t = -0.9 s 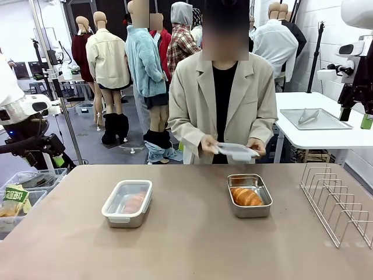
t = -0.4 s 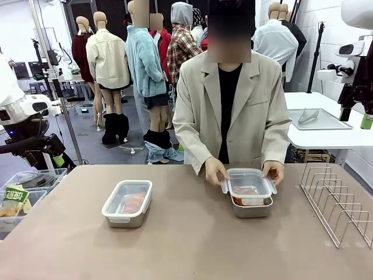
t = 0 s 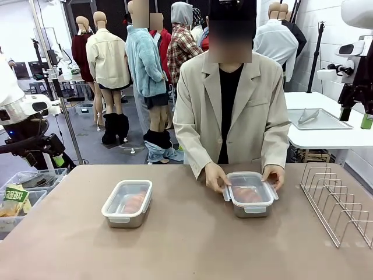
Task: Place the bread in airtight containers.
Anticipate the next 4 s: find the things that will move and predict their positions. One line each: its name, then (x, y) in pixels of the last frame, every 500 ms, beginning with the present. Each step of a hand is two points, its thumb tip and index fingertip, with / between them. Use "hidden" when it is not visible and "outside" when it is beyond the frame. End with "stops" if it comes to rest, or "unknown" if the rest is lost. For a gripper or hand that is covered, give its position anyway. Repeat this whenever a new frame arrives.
human hand on the left: (230, 184)/(224, 191) (231, 186)/(224, 196) (232, 187)/(227, 200) (239, 190)/(236, 205) (256, 198)/(252, 212) (259, 201)/(258, 214) (221, 154)/(220, 160) outside outside
human hand on the right: (263, 180)/(275, 190) (262, 183)/(276, 193) (263, 185)/(274, 193) (260, 182)/(267, 188) (251, 170)/(256, 178) (247, 168)/(252, 177) (245, 159)/(247, 163) outside outside

